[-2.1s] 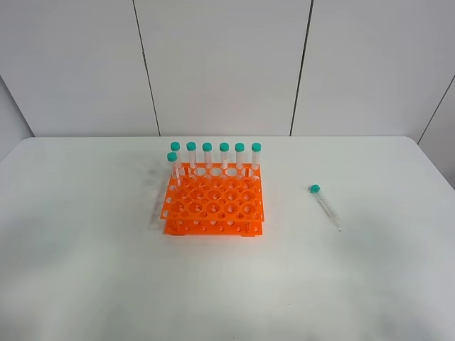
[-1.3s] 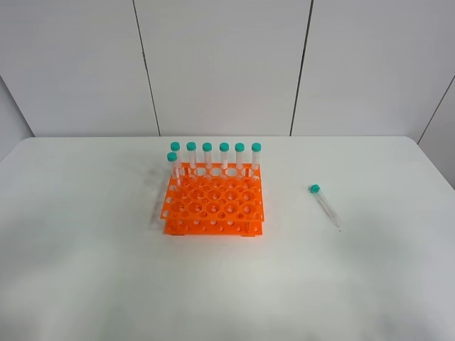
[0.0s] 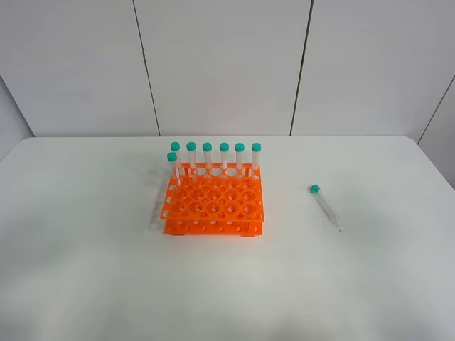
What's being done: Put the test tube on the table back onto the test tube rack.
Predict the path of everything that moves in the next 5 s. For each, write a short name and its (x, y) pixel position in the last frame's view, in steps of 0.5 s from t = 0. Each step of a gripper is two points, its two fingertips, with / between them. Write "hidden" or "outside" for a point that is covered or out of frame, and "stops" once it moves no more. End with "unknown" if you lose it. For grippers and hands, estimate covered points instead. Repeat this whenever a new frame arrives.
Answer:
right gripper: outside (407, 157)/(445, 155) (359, 168)/(395, 166) (328, 197)/(359, 192) (332, 210)/(361, 204) (326, 209)/(353, 203) (320, 213)/(347, 208) (318, 212)/(343, 208) (319, 211)/(345, 207) (320, 215)/(345, 211) (322, 219)/(341, 215)

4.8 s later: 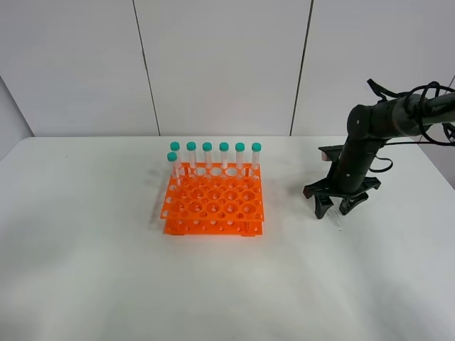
clear test tube with green cap: (326, 206) (327, 206) (325, 170) (323, 119) (333, 110) (325, 169) (357, 203) (367, 206) (363, 208) stops
right gripper: (319, 219)/(344, 215) (326, 218)/(338, 216) (325, 184)/(333, 181) (322, 136)/(327, 133) (330, 126)/(337, 120) (316, 187)/(328, 175) (348, 225)/(360, 209) (354, 230)/(366, 214) (348, 234)/(360, 216) stops

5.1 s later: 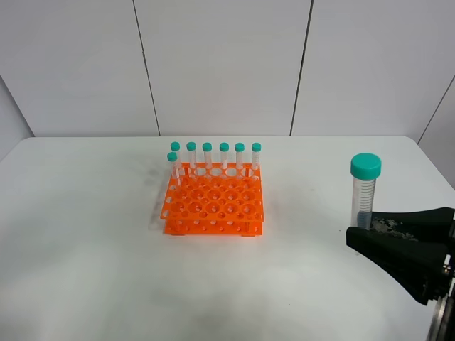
clear test tube with green cap: (362, 208) (333, 215) (328, 215) stops
right gripper: (346, 233)/(358, 216) (324, 237)/(335, 222) (319, 237)/(330, 222) stops
left gripper: outside outside outside outside outside outside (23, 231)/(0, 185) (155, 205)/(121, 154) (238, 180)/(202, 130) (366, 227)/(304, 145) (387, 206)/(323, 135)

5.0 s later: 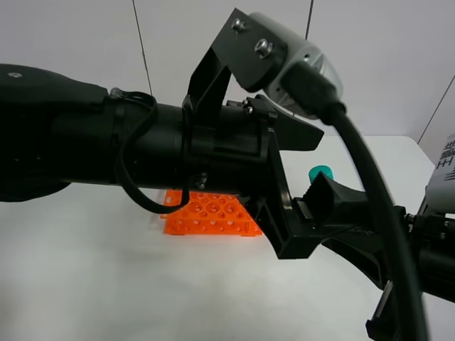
clear test tube with green cap: (328, 213) (329, 209) (330, 206) (330, 203) (331, 200) (332, 198) (332, 197) (332, 196) (333, 194) (334, 191) (337, 191)
right gripper: (319, 234)/(330, 219) (320, 230)/(331, 215) (320, 228)/(331, 214) (321, 227)/(332, 212) (321, 225)/(332, 210) (319, 224)/(331, 210) (318, 224)/(330, 209) (317, 224)/(329, 209) (317, 222)/(330, 207) (317, 219)/(330, 205) (317, 222)/(334, 201)
left gripper: (387, 206)/(323, 135) (391, 207)/(328, 140) (387, 203)/(328, 141) (384, 198)/(329, 142) (380, 193)/(329, 143) (359, 171)/(335, 147) (360, 169)/(336, 146) (359, 165)/(339, 146) (360, 160)/(342, 142) (363, 156)/(343, 138) (366, 157)/(347, 139)

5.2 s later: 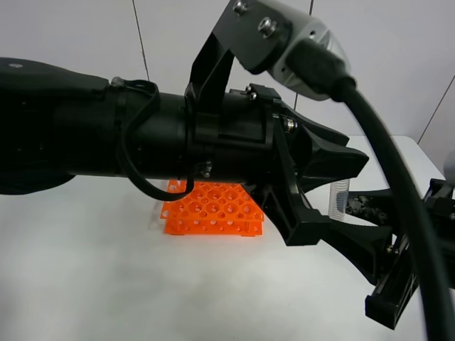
clear test tube with green cap: (340, 191) (328, 184) (308, 165) (306, 163) (307, 164) (308, 164) (309, 168) (310, 172) (312, 174) (318, 179) (320, 181)
right gripper: (318, 225)/(337, 199) (311, 239)/(332, 211) (322, 238)/(341, 209) (352, 213)/(369, 192) (398, 199)/(411, 185) (413, 207)/(417, 187) (419, 231)/(421, 203) (430, 254)/(422, 226) (437, 259)/(431, 234) outside outside
left gripper: (368, 159)/(348, 140) (355, 150)/(336, 132) (330, 132)/(313, 117) (329, 131)/(311, 117) (330, 132)/(312, 117) (331, 132)/(313, 118) (331, 135)/(314, 121) (333, 140)/(316, 124) (334, 141)/(317, 126) (340, 145)/(323, 130) (342, 147)/(325, 131)

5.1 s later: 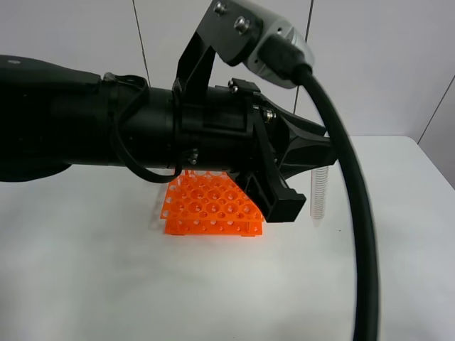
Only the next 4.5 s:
clear test tube with green cap: (320, 181) (321, 182) (321, 183) (321, 183) (317, 181) (276, 165) (231, 150) (197, 143) (195, 144) (192, 146)
left gripper: (342, 147)/(326, 131) (343, 148)/(326, 132) (344, 148)/(328, 133) (344, 148)/(328, 133) (341, 150)/(324, 133) (293, 130)/(279, 120) (242, 113)/(230, 108) (204, 109)/(193, 104) (199, 110)/(191, 104) (196, 113)/(188, 107)

